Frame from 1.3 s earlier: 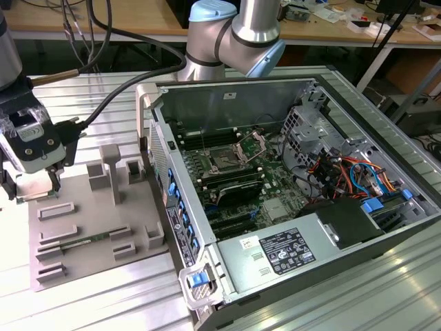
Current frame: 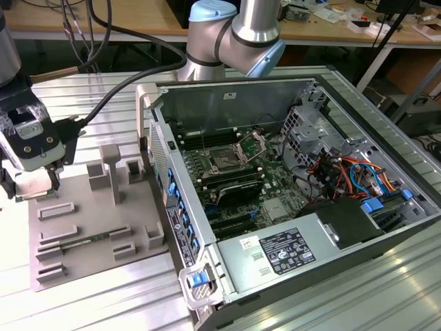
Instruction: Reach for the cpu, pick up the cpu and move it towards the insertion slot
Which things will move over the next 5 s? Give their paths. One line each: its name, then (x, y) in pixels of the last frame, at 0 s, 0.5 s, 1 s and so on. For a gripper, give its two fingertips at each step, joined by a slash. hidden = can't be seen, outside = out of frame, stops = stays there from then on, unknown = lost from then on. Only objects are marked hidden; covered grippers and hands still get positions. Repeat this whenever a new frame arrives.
square silver CPU: (33, 184) (32, 181) (31, 179) (30, 176) (29, 173) (28, 171) (27, 169) stops
gripper: (53, 182)/(16, 190) (53, 180)/(15, 189) (52, 178)/(14, 186) (51, 172)/(13, 181) (50, 170)/(12, 178) (49, 168)/(11, 176) (48, 166)/(9, 174) stops

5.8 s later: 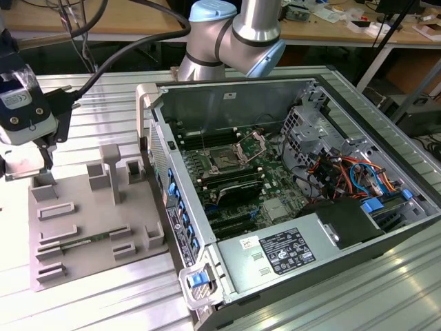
square silver CPU: (23, 163) (22, 162) (21, 159) (19, 156) (17, 153) (16, 151) (14, 148) (12, 144) (11, 141) (10, 137) (7, 133)
gripper: (46, 161)/(6, 168) (46, 159)/(5, 166) (45, 157)/(4, 164) (43, 153)/(2, 160) (42, 149)/outside (41, 147)/outside (40, 145)/outside (39, 142)/outside (38, 139)/outside (36, 136)/outside (35, 132)/outside

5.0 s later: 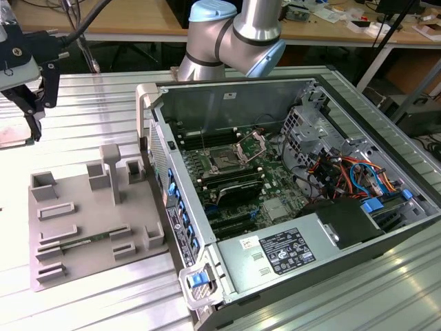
square silver CPU: (7, 133) (5, 129) (3, 126) (2, 123) (1, 119) (1, 115) (1, 113) (6, 113) (11, 114) (16, 115) (20, 116)
gripper: (35, 132)/outside (33, 128)/outside (32, 125)/outside (30, 120)/outside (28, 115)/outside (27, 113)/outside (27, 113)/outside (29, 112)/outside (35, 113)/outside (43, 114)/outside (49, 116)/(2, 122)

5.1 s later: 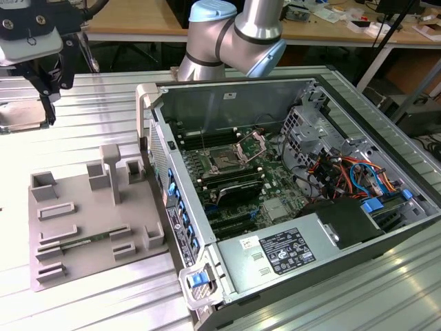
square silver CPU: (21, 116) (26, 117) (30, 119) (35, 120) (39, 121) (42, 122) (46, 123) (49, 124) (53, 124) (58, 125) (65, 126)
gripper: (50, 116)/(3, 122) (53, 117)/(8, 124) (56, 119)/(11, 125) (60, 120)/(15, 126) (64, 121)/(20, 127) (66, 122)/(23, 128) (70, 122)/(27, 129) (73, 123)/(30, 130) (77, 124)/(35, 130) (81, 125)/(39, 131) (83, 125)/(42, 132)

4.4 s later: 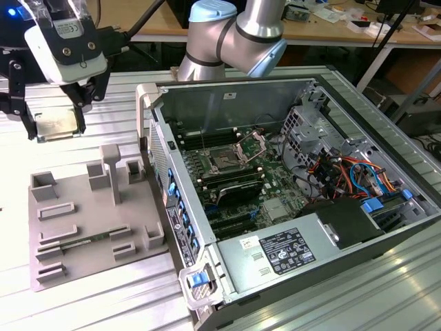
square silver CPU: (56, 125) (64, 126) (70, 127) (75, 127) (80, 127) (84, 127) (89, 127) (93, 127) (96, 127) (100, 127) (103, 126)
gripper: (80, 125)/(38, 131) (83, 125)/(42, 132) (94, 127)/(55, 133) (97, 127)/(59, 134) (101, 127)/(63, 133) (105, 127)/(67, 133) (109, 127)/(71, 133) (113, 126)/(76, 132) (116, 126)/(79, 132) (119, 126)/(83, 132) (123, 126)/(86, 131)

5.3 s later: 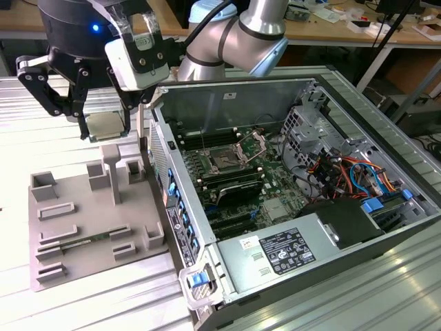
square silver CPU: (105, 126) (109, 126) (112, 126) (115, 126) (117, 126) (122, 126) (125, 126) (128, 126) (131, 126) (133, 125) (135, 125)
gripper: (124, 125)/(88, 131) (128, 125)/(92, 131) (131, 125)/(96, 131) (133, 125)/(98, 131) (136, 125)/(102, 131) (140, 125)/(106, 130) (143, 125)/(109, 130) (145, 125)/(111, 130) (148, 124)/(114, 130) (150, 124)/(117, 130) (152, 124)/(120, 130)

